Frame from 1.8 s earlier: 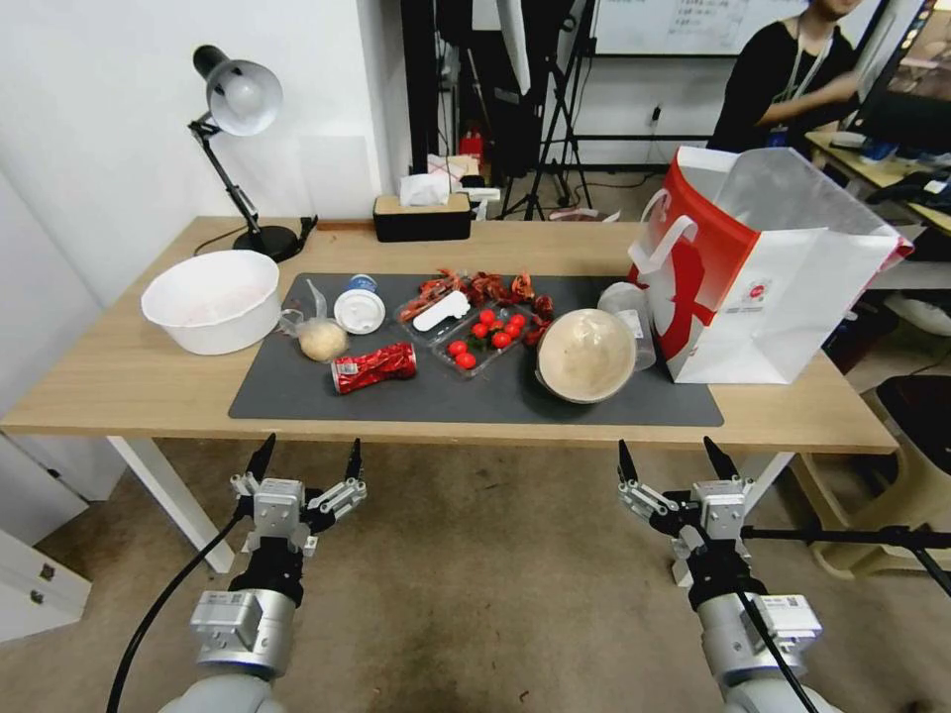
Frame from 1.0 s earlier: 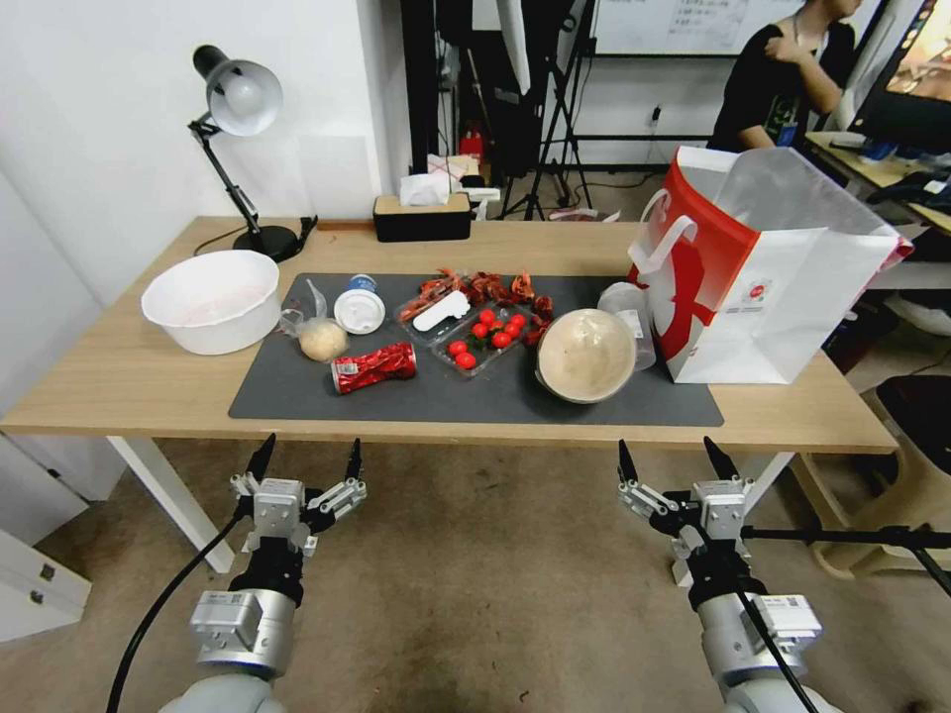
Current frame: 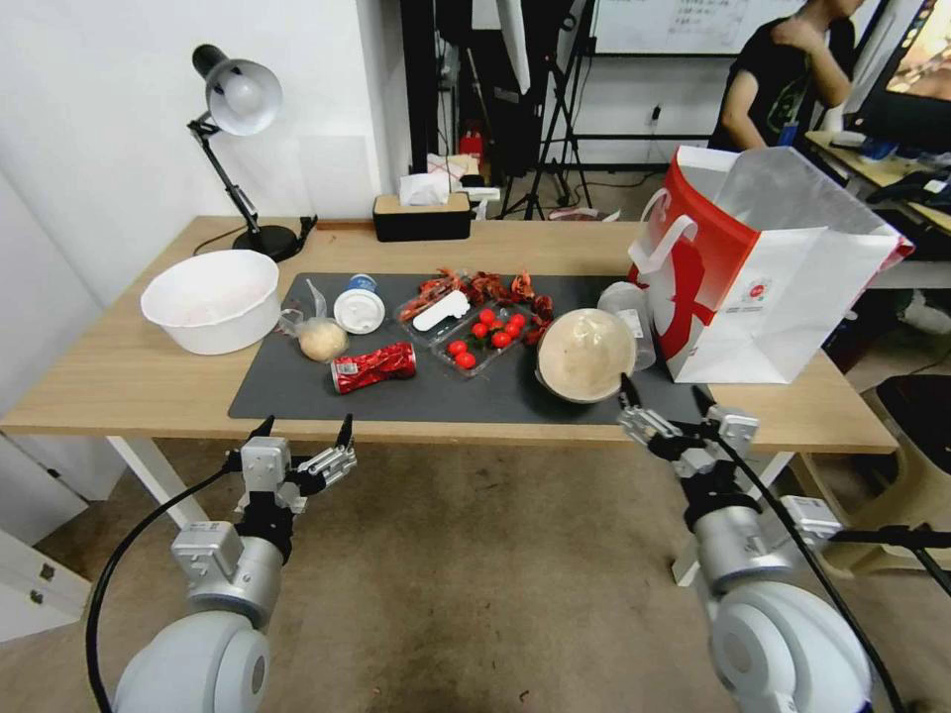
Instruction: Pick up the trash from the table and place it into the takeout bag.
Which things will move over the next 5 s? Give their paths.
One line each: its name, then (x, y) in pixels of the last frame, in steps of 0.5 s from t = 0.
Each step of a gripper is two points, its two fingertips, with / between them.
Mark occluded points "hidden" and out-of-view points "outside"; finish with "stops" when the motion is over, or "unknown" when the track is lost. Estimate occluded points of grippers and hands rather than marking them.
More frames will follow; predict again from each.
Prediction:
beige paper bowl: (585, 356) (585, 356) (585, 356) (581, 357) (598, 304) (683, 190) (807, 108) (814, 163) hidden hidden hidden
robot's right gripper: (691, 385)/(623, 372) (632, 389)/(586, 361) (615, 392)/(583, 367) (606, 392)/(597, 385) (630, 347)/(630, 347) (748, 214)/(747, 214) (905, 101)/(904, 101) (899, 153)/(883, 154) (922, 110)/(857, 104) (782, 200)/(702, 215) (735, 343)/(655, 353)

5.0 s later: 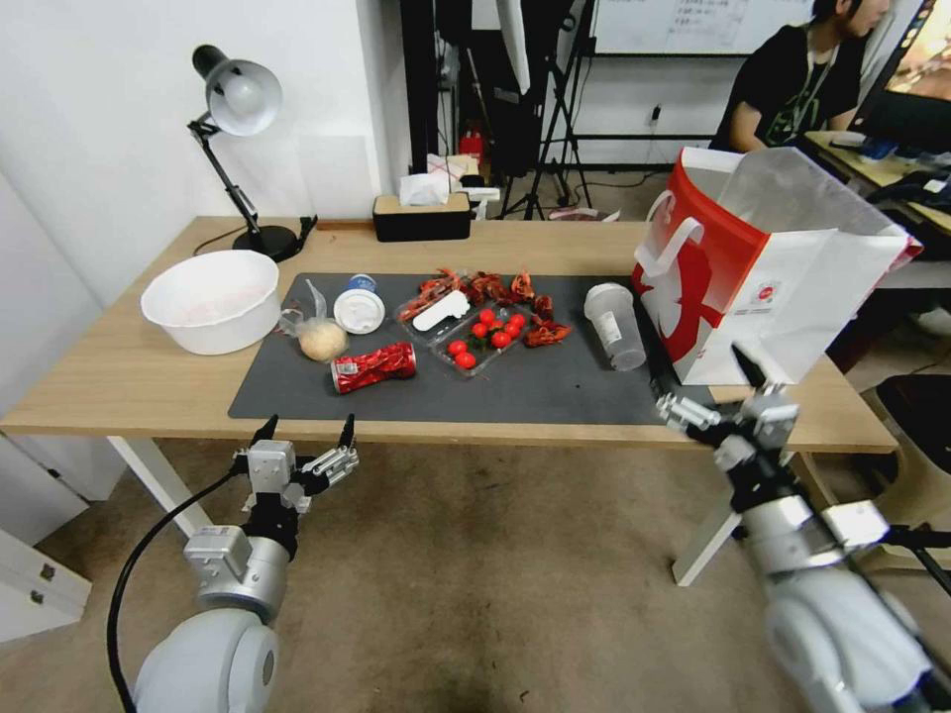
clear plastic cup: (615, 325) (615, 325) (615, 325) (615, 325) (615, 325) (615, 325) (613, 325) (615, 326) (615, 240) (778, 110) hidden
robot's right gripper: (735, 343)/(655, 353) (689, 425)/(615, 428) (686, 428)/(613, 430) (706, 380)/(636, 375) (684, 345)/(623, 335) (666, 337)/(608, 326) (642, 345)/(599, 336) (637, 351)/(607, 345) (638, 254)/(607, 250) (844, 122)/(797, 117) (868, 149)/(822, 140)

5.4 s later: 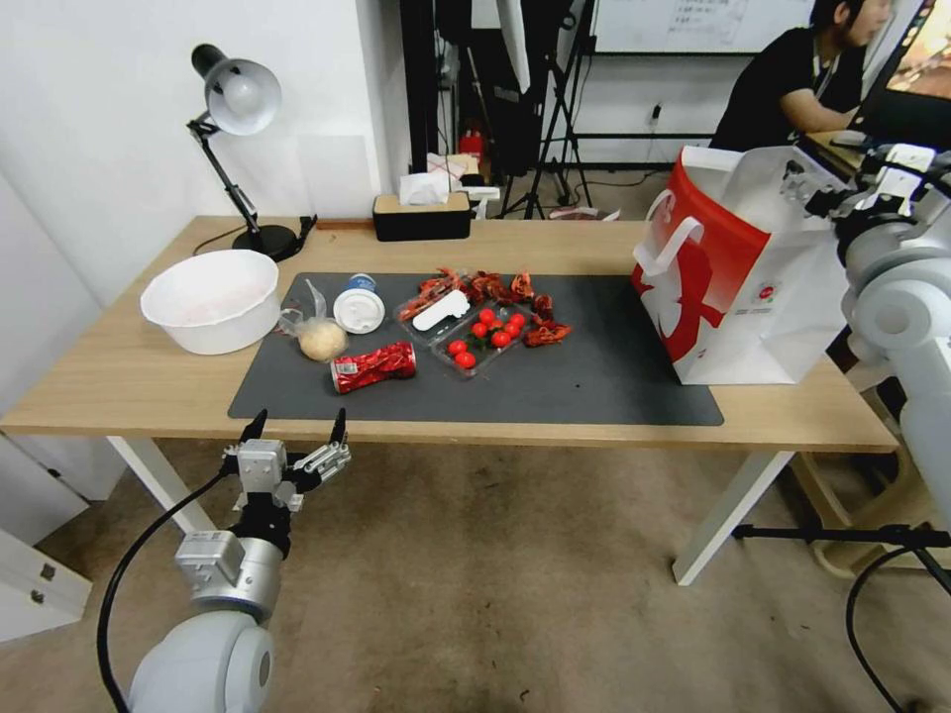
crushed red soda can: (373, 367) (373, 367) (373, 367) (373, 367) (373, 367) (373, 367) (373, 367) (373, 367) (373, 367) (374, 366) (406, 332)
robot's left gripper: (268, 412)/(343, 410) (268, 411)/(343, 410) (267, 412)/(341, 411) (268, 414)/(342, 413) (266, 415)/(339, 413) (266, 414)/(339, 414) (300, 384)/(365, 399) (311, 350)/(370, 374) (336, 353)/(378, 384) (346, 361)/(371, 382) (357, 347)/(376, 365)
robot's right gripper: (870, 171)/(799, 156) (866, 128)/(793, 104) (757, 160)/(680, 171) (701, 373)/(623, 381) (672, 434)/(601, 439) (667, 439)/(598, 442) (666, 430)/(597, 433) (667, 426)/(597, 429) (669, 419)/(600, 422) stops

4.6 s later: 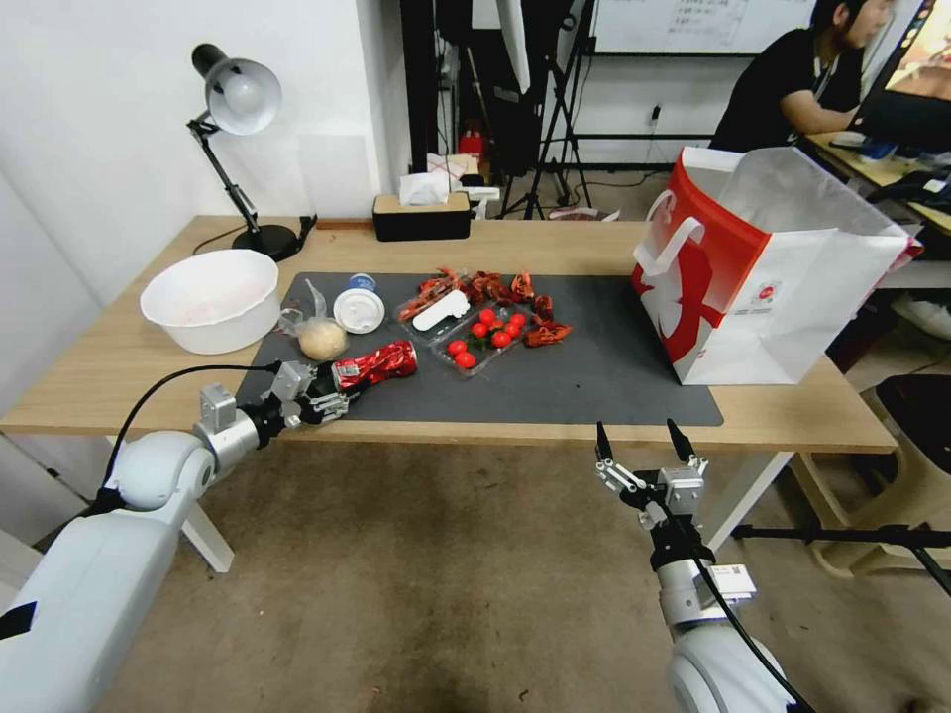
crushed red soda can: (374, 365) (414, 323) (475, 278) (630, 218) (736, 177) (783, 153) (791, 167) (798, 178) hidden hidden hidden
robot's left gripper: (347, 363)/(369, 382) (368, 335)/(387, 354) (451, 269)/(470, 291) (602, 211)/(622, 237) (671, 181)/(693, 207) (729, 147)/(755, 170) (737, 154)/(763, 176) (749, 171)/(776, 193) (732, 151)/(787, 192) (663, 134)/(720, 166) (516, 178)/(563, 205)

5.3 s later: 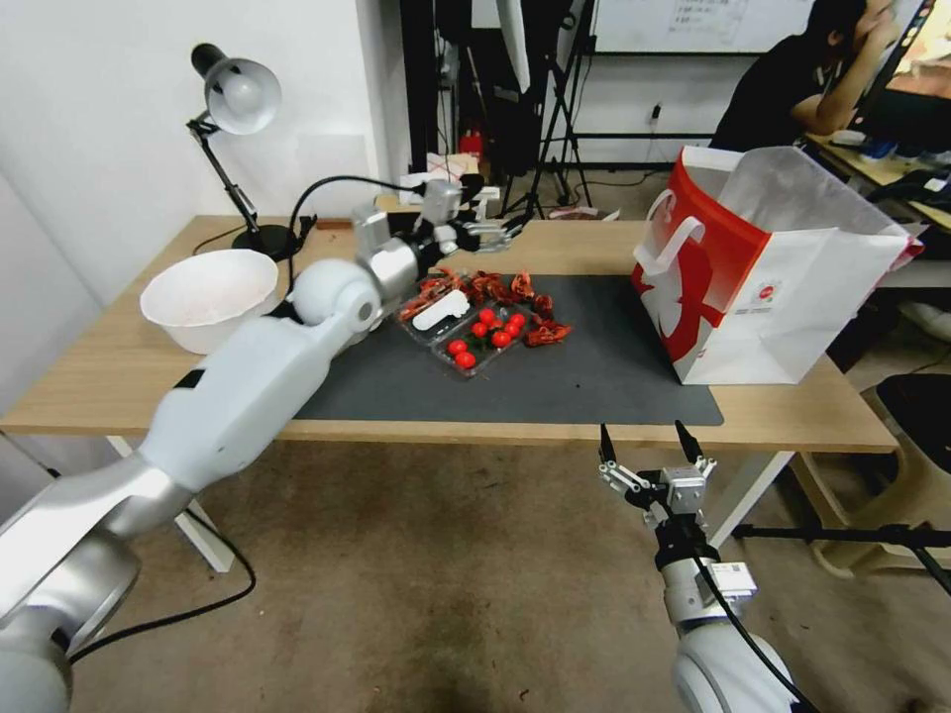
robot's left gripper: (476, 190)/(524, 215) (376, 220)/(427, 240) (314, 276)/(373, 298) (261, 336)/(328, 352) (239, 384)/(309, 396) (233, 406)/(304, 415) (238, 408)/(308, 417) (271, 378)/(336, 385) (288, 352)/(347, 357) (276, 349)/(331, 350) (290, 337)/(342, 337)

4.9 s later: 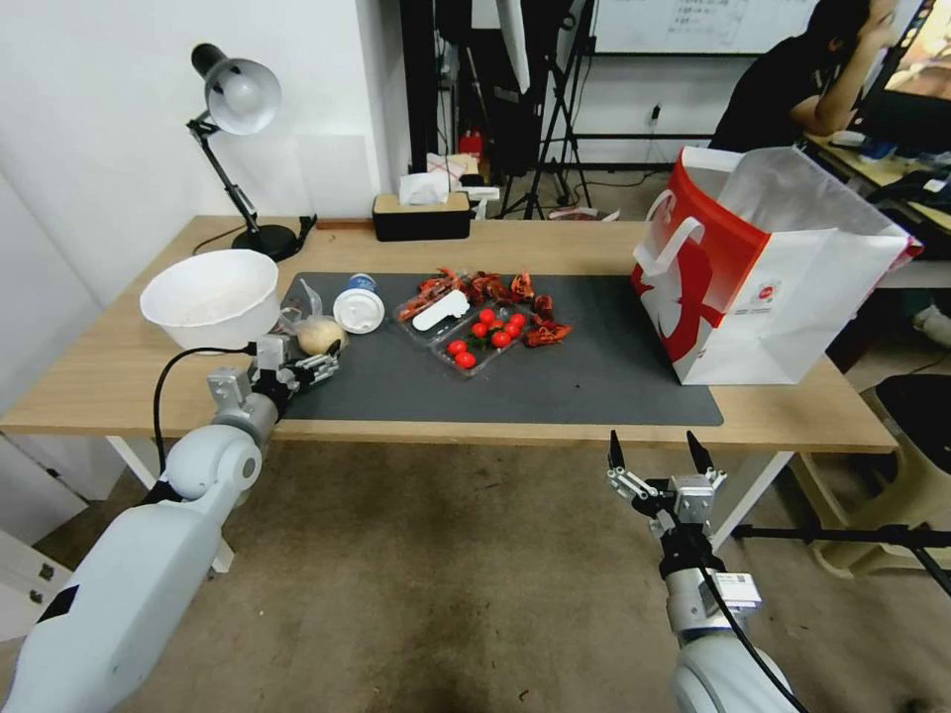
bun in clear plastic bag: (318, 331) (317, 329) (319, 327) (315, 325) (315, 299) (432, 240) (549, 181) (698, 153) (768, 153) (788, 166) (796, 181)
robot's left gripper: (288, 338)/(340, 339) (299, 329)/(341, 330) (318, 333)/(331, 333) (316, 330)/(320, 330) (331, 291)/(334, 291) (433, 236)/(436, 237) (560, 181)/(564, 182) (679, 163)/(683, 165) (776, 159)/(781, 161) (808, 167)/(812, 169) (793, 183)/(811, 193)
robot's right gripper: (689, 431)/(616, 431) (693, 431)/(619, 429) (692, 432)/(618, 430) (693, 431)/(618, 429) (689, 430)/(615, 427) (691, 433)/(616, 430) (698, 437)/(623, 433) (703, 435)/(628, 431) stops

